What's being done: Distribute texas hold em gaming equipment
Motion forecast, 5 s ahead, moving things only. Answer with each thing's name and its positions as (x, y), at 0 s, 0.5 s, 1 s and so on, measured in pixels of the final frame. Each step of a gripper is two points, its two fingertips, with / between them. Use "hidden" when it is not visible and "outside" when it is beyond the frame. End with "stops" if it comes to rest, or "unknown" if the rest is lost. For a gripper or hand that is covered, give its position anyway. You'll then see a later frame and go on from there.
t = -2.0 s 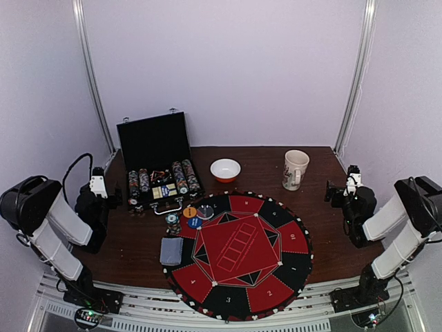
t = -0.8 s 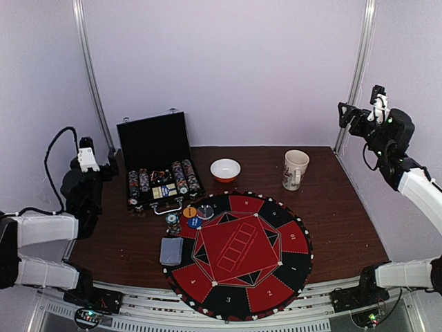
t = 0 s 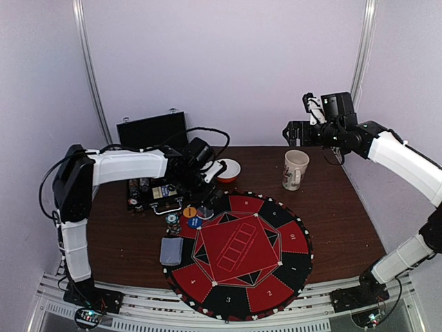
clear dealer button: (205, 212) (205, 212) (205, 212) (209, 215) (244, 244) (289, 260) (298, 263) stops
left gripper: (204, 208)/(218, 199) (202, 212)/(215, 204) (201, 216)/(213, 208) (206, 221)/(216, 213) (238, 249)/(253, 245) (282, 267)/(294, 255) (293, 270)/(305, 257) (264, 243)/(280, 234) (233, 221)/(252, 214) (196, 221)/(209, 211) (191, 227)/(203, 220)
right gripper: (289, 145)/(285, 130) (289, 152)/(285, 138) (289, 157)/(284, 143) (289, 161)/(284, 146) (294, 168)/(288, 154) (312, 168)/(307, 152) (314, 172)/(309, 156) (314, 171)/(309, 155) (313, 170)/(308, 154) (307, 169)/(303, 154) (306, 171)/(301, 156)

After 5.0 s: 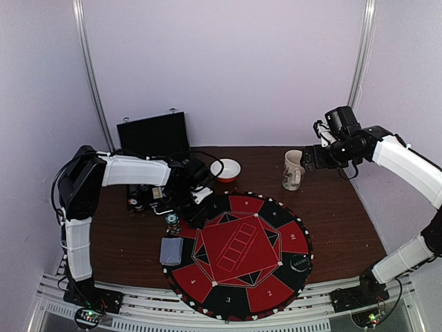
blue small blind button: hidden hidden hidden hidden (230, 264) (238, 297) (238, 300) stops
left gripper: (191, 227)/(203, 221) (191, 227)/(203, 221) (191, 227)/(202, 221) (197, 236)/(207, 229) (223, 266)/(234, 261) (228, 297)/(243, 293) (221, 292)/(239, 289) (213, 287)/(236, 285) (191, 226)/(207, 215) (185, 221)/(196, 211) (185, 217)/(196, 208)
right gripper: (306, 171)/(301, 156) (306, 172)/(301, 156) (305, 174)/(300, 158) (305, 175)/(299, 160) (303, 181)/(297, 166) (304, 194)/(295, 179) (303, 194)/(294, 180) (303, 194)/(293, 180) (299, 193)/(290, 179) stops

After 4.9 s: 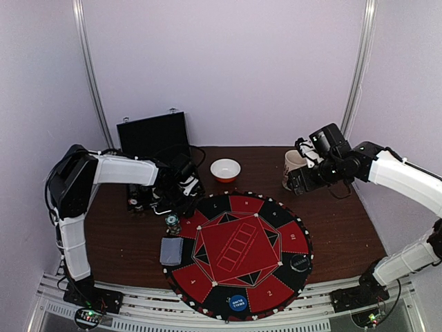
left gripper: (184, 216)/(195, 207) (186, 218)/(198, 208) (188, 219)/(200, 208) (190, 211)/(203, 199) (180, 207)/(195, 195) (174, 231)/(187, 222) (169, 228)/(182, 221) (169, 226)/(180, 220) (179, 229)/(190, 222) (196, 270)/(210, 266) (205, 303)/(222, 301)

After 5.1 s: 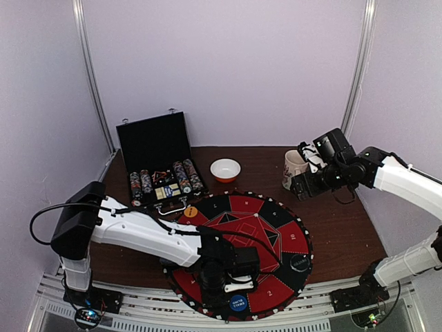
left gripper: (206, 306)/(223, 304) (204, 306)/(222, 304) (201, 307)/(220, 305) (199, 307)/(219, 305) (198, 308)/(220, 305) (198, 311)/(224, 309) (200, 301)/(224, 297) (189, 243)/(206, 233) (180, 243)/(196, 232) (172, 243)/(186, 231) (166, 243)/(181, 231)
right gripper: (299, 200)/(291, 185) (299, 201)/(291, 186) (298, 201)/(290, 187) (299, 203)/(291, 188) (299, 203)/(291, 189) (298, 201)/(290, 186) (298, 198)/(289, 183) (281, 215)/(269, 198) (255, 255)/(240, 240) (229, 296)/(211, 282) (215, 317)/(197, 304)

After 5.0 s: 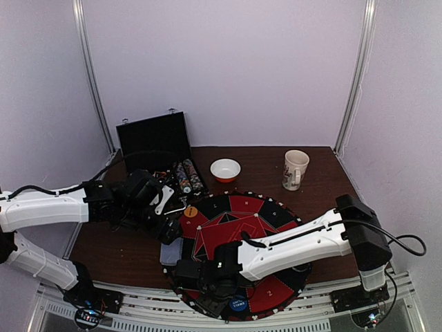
left gripper: (166, 243)/(181, 231) (166, 245)/(181, 232) (168, 245)/(182, 232) (168, 240)/(182, 229) (168, 236)/(181, 227) (168, 232)/(180, 225) (174, 228)/(185, 221) (178, 225)/(189, 219) (177, 226)/(188, 219) (177, 228)/(188, 221) (177, 230)/(189, 222)
right gripper: (215, 317)/(197, 304) (215, 315)/(196, 302) (214, 317)/(192, 304) (224, 301)/(203, 287) (233, 285)/(214, 270) (240, 275)/(222, 259) (242, 273)/(223, 258) stops

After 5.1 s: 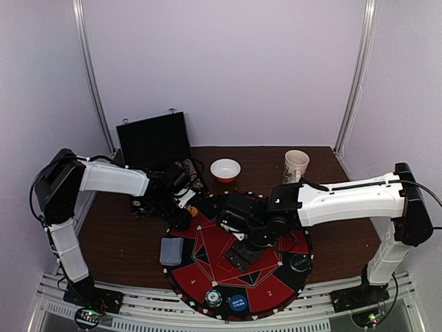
blue-backed card deck: (171, 251) (171, 251) (171, 251) (171, 251) (171, 251) hidden hidden hidden (201, 234) (204, 231) (204, 231)
left gripper: (178, 230)/(189, 223) (177, 225)/(192, 214) (171, 233)/(185, 220) (170, 254)/(177, 236) (176, 260)/(181, 240) (175, 262)/(181, 242) (174, 265)/(180, 243) (182, 258)/(189, 239) (191, 251)/(199, 234) (198, 243)/(206, 229) (200, 242)/(207, 228)
right gripper: (244, 272)/(225, 257) (243, 269)/(225, 254) (244, 262)/(227, 246) (246, 262)/(228, 246) (246, 263)/(228, 246) (246, 263)/(228, 247) (246, 263)/(228, 247) (246, 242)/(230, 230) (246, 217)/(232, 210) (232, 212)/(222, 204) (215, 221)/(209, 210)

